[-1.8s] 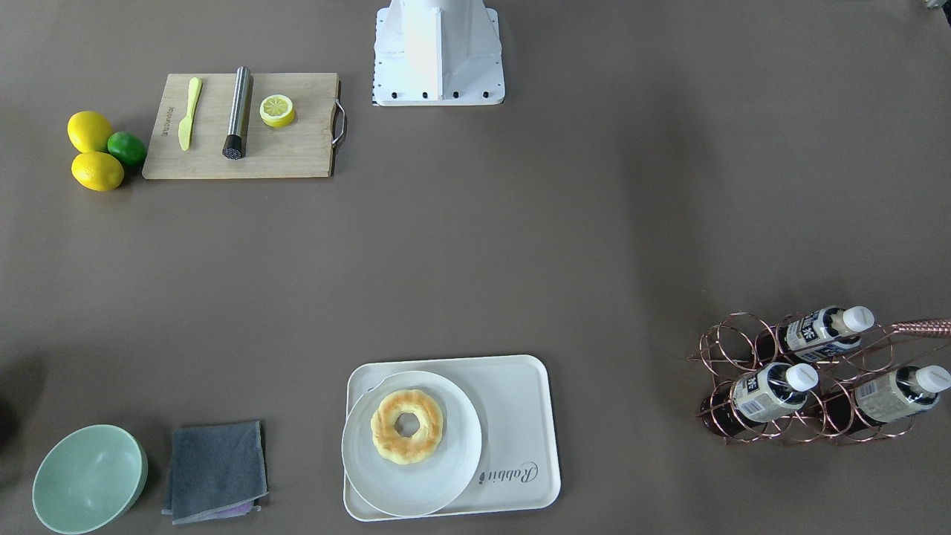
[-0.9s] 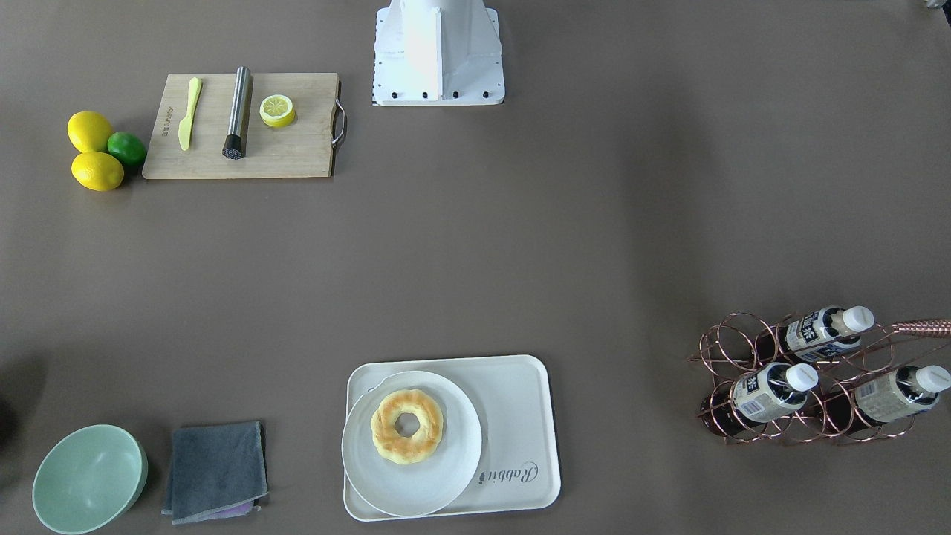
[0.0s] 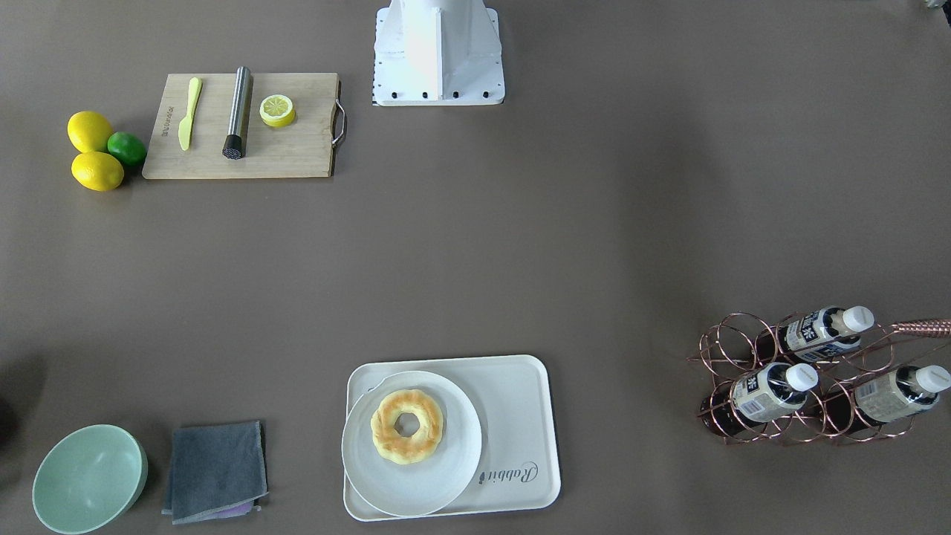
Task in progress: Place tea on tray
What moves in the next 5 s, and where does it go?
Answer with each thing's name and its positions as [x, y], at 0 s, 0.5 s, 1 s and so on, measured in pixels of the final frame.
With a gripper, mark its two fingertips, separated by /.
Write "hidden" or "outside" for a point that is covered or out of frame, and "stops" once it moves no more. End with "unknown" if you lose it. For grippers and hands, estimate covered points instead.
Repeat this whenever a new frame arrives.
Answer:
robot's left gripper: outside outside outside outside/[892, 252] [937, 278]/[873, 266] [933, 289]/[869, 282] [887, 301]/[821, 295] [878, 317]/[814, 309] [884, 319]/[821, 310] [879, 324]/[824, 315] [879, 326]/[834, 319]
robot's right gripper: outside outside outside [82, 278]/[8, 305] [133, 272]/[64, 302] stops

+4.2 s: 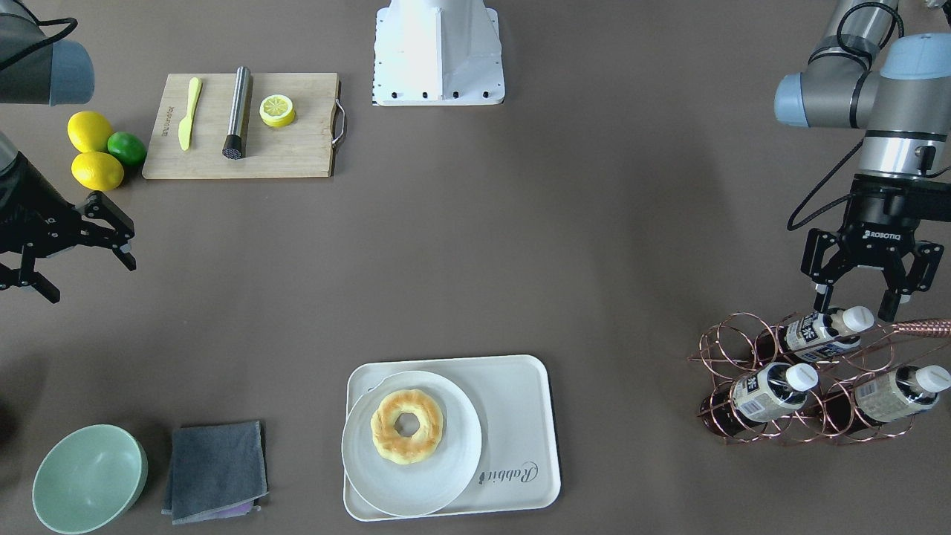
tea bottle with white cap: [813, 334] [813, 334] [813, 334] [817, 333] [832, 328] [850, 318] [846, 295] [780, 264] [714, 233] [616, 221] [513, 212]
robot's left gripper: [882, 321]/[822, 313] [877, 325]/[829, 318] [879, 327]/[837, 320] [874, 328]/[843, 324] [890, 325]/[863, 320] [917, 309]/[888, 304] outside/[938, 261] [929, 224]/[898, 214] [747, 207]/[720, 194] [564, 182]/[541, 169] [481, 173]/[460, 163]
robot's right gripper: [134, 273]/[65, 303] [134, 273]/[65, 303] [134, 273]/[65, 303] [134, 273]/[65, 303] [134, 273]/[65, 302] [133, 272]/[64, 301] [134, 271]/[65, 301] [141, 263]/[72, 296] [173, 249]/[108, 289] [225, 231]/[164, 278] [260, 222]/[201, 268]

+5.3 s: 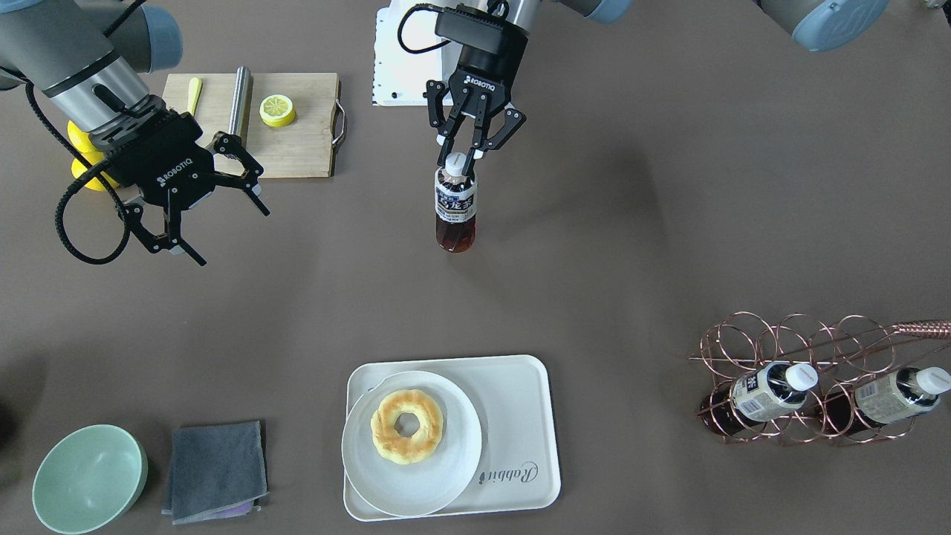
robot's left gripper: [467, 175]/[447, 167] [463, 183]/[444, 176] [460, 185]/[441, 177] [478, 177]/[431, 158] [554, 179]/[496, 150] [703, 210]/[646, 177] [786, 224]/[734, 199] [800, 221]/[748, 195] stops
robot's right gripper: [263, 222]/[205, 268] [265, 221]/[207, 268] [265, 221]/[207, 268] [272, 220]/[215, 267] [330, 201]/[275, 250] [432, 159]/[381, 204] [476, 138]/[426, 179] [474, 164]/[424, 199] [481, 167]/[433, 199] [479, 175]/[438, 202] [480, 181]/[462, 194]

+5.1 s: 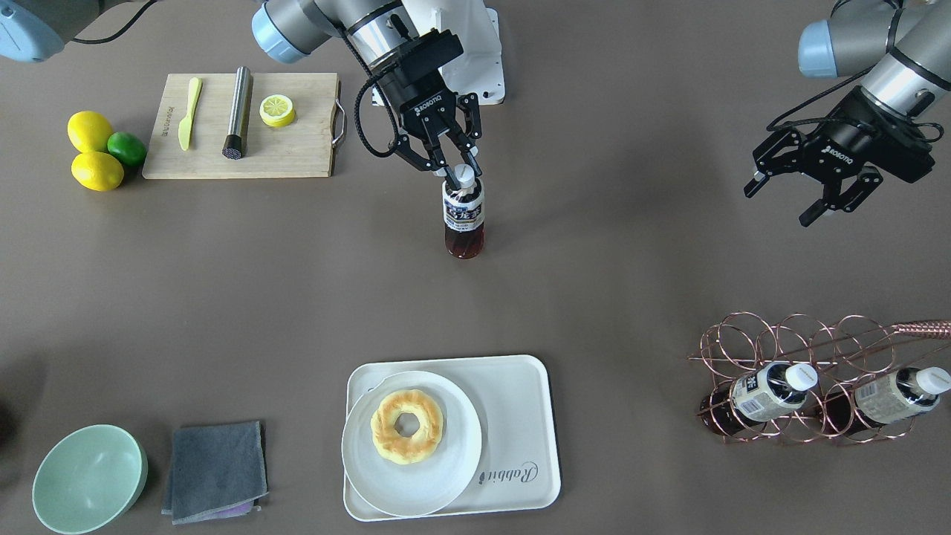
tea bottle with white cap: [464, 215] [482, 240] [501, 289] [519, 353] [527, 393] [523, 404] stops
robot's left gripper: [800, 222]/[747, 195] [808, 219]/[756, 193] [899, 215]/[841, 198] outside/[909, 192] outside/[912, 190] outside/[912, 191] outside/[919, 190] outside outside outside outside
robot's right gripper: [489, 177]/[470, 190] [508, 200]/[485, 213] [545, 281]/[520, 293] [569, 366]/[543, 377] [562, 397]/[537, 408] [573, 394]/[531, 412] [527, 375]/[454, 405] [295, 343]/[225, 356] [70, 267]/outside outside outside

